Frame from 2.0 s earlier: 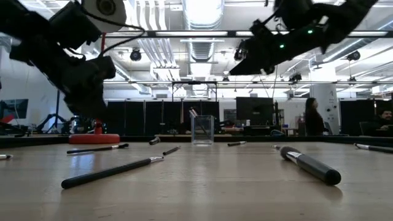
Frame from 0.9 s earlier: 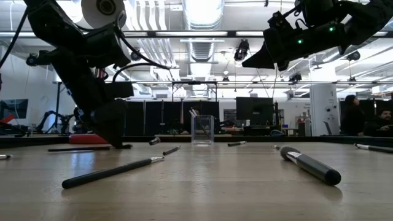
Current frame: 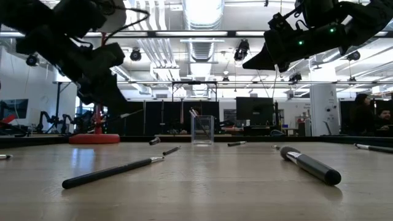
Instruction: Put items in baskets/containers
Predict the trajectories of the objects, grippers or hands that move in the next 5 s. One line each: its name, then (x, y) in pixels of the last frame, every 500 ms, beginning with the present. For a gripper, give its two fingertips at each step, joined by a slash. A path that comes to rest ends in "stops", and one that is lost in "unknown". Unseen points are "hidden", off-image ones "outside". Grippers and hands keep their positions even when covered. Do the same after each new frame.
black makeup brush with round bristles: (114, 120) (137, 65) (155, 50) (168, 41) (168, 41) (182, 55) (197, 83) (201, 104) (203, 120) (202, 124) (201, 124)
robot's left gripper: (131, 109)/(131, 109) (151, 42)/(151, 42) (163, 20)/(163, 20) (176, 18)/(176, 18) (176, 19)/(176, 19) (173, 26)/(173, 26) (152, 57)/(152, 57) (150, 62)/(150, 62) (150, 61)/(150, 61) (151, 61)/(151, 61) (148, 75)/(148, 75)
robot's right gripper: (243, 67)/(243, 67) (231, 55)/(231, 55) (188, 41)/(187, 47) (176, 28)/(175, 37) (171, 26)/(171, 28) (177, 47)/(177, 47) (197, 78)/(197, 79) (195, 104)/(195, 104) (196, 109)/(196, 109) (196, 110)/(198, 111) (204, 97)/(205, 97)

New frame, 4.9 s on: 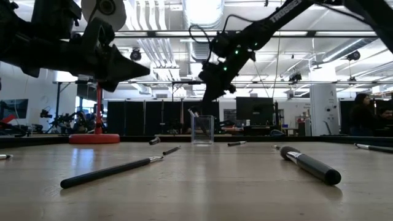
thin brush with long silver ferrule: (2, 157) (2, 157) (2, 157) (2, 157) hidden hidden (30, 126) (88, 102) (145, 77) (170, 62) (174, 54)
robot's left gripper: (149, 72)/(149, 72) (141, 90)/(141, 90) (58, 96)/(58, 96) outside outside outside (79, 89)/(79, 89) (135, 49)/(135, 49) (165, 30)/(165, 30) (170, 18)/(170, 18) (170, 14)/(170, 14)
robot's right gripper: (203, 102)/(204, 103) (224, 84)/(224, 84) (247, 77)/(247, 77) (249, 79)/(249, 79) (249, 78)/(249, 78) (249, 78)/(249, 78) (249, 78)/(249, 78) (248, 77)/(248, 77) (245, 73)/(245, 73) (202, 55)/(201, 59) (173, 54)/(173, 63)

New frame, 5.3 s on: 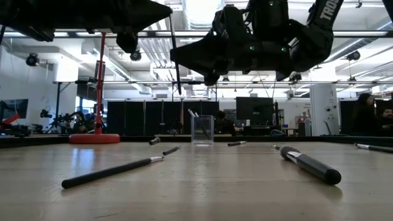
thin brush with long silver ferrule: (175, 51) (174, 44) (170, 40) (170, 39) (170, 41) (179, 33) (190, 53) (200, 73) (206, 88) (204, 94) (202, 101)
robot's left gripper: (170, 12)/(170, 12) (167, 20)/(166, 15) (175, 16)/(174, 10) (176, 20)/(176, 13) (179, 20)/(179, 17) (186, 17)/(186, 17) (197, 50)/(197, 50) (212, 67)/(212, 67) (210, 83)/(210, 83) (208, 90)/(208, 90) (206, 94)/(206, 94)
robot's right gripper: (172, 54)/(171, 57) (171, 46)/(171, 46) (167, 39)/(167, 40) (167, 41)/(167, 42) (167, 43)/(167, 43) (171, 51)/(171, 56) (225, 76)/(225, 77) (240, 75)/(240, 75) (239, 73)/(239, 73) (240, 72)/(240, 72) (240, 70)/(240, 70)

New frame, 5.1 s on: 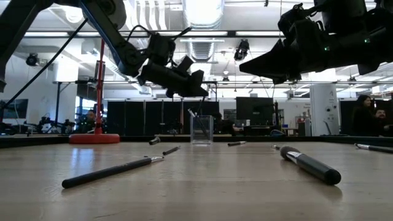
thin brush with long silver ferrule: (202, 102) (203, 111) (205, 119) (206, 125) stops
thin black makeup brush: (294, 151) (294, 151) (294, 151) (294, 151) (294, 151) (294, 151) (294, 151) (297, 150) (297, 143) (275, 118) (253, 78)
robot's left gripper: (206, 94)/(206, 94) (209, 107)/(209, 107) (208, 103)/(210, 103) (200, 84)/(200, 83) (166, 86)/(166, 86) (160, 91)/(160, 91) (159, 92)/(159, 92) (159, 93)/(159, 93) (159, 93)/(159, 93) (163, 90)/(163, 90) (180, 57)/(179, 51)
robot's right gripper: (240, 70)/(240, 70) (240, 69)/(240, 69) (240, 70)/(240, 70) (230, 66)/(230, 66) (268, 100)/(268, 100) (276, 133)/(281, 134) (270, 142)/(279, 143) (272, 148)/(275, 148) (264, 141)/(264, 141) (244, 105)/(244, 105) (226, 61)/(226, 61)

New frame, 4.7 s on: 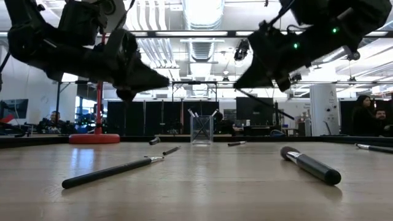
thin black makeup brush: (263, 103) (246, 61) (225, 31) (212, 15) (210, 19) (203, 40) (194, 63) (200, 79) (206, 94) (203, 104) (202, 106)
robot's left gripper: (168, 83)/(168, 80) (184, 42)/(183, 35) (199, 20)/(197, 11) (211, 13)/(209, 4) (215, 8)/(215, 7) (209, 37)/(209, 36) (198, 59)/(198, 59) (203, 75)/(203, 75) (208, 93)/(208, 93) (206, 104)/(206, 104) (203, 108)/(204, 108)
robot's right gripper: (235, 87)/(235, 87) (223, 40)/(223, 40) outside outside outside (219, 7)/(222, 11) (245, 41)/(245, 41) (251, 56)/(251, 56) stops

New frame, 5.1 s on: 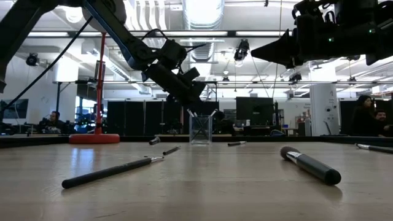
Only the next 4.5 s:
thin black makeup brush: (202, 106) (204, 121) (203, 125) stops
robot's left gripper: (203, 109)/(203, 109) (202, 110)/(204, 110) (186, 102)/(186, 102) (182, 123)/(182, 123) (187, 119)/(187, 119) (179, 120)/(179, 120) (160, 112)/(160, 112) (157, 124)/(157, 123) (173, 135)/(178, 132) (174, 148)/(179, 148)
robot's right gripper: (251, 55)/(251, 55) (251, 55)/(251, 55) (251, 57)/(251, 57) (251, 55)/(251, 55) (251, 55)/(251, 55) (252, 62)/(252, 62) (256, 85)/(256, 85) (260, 97)/(260, 97) stops

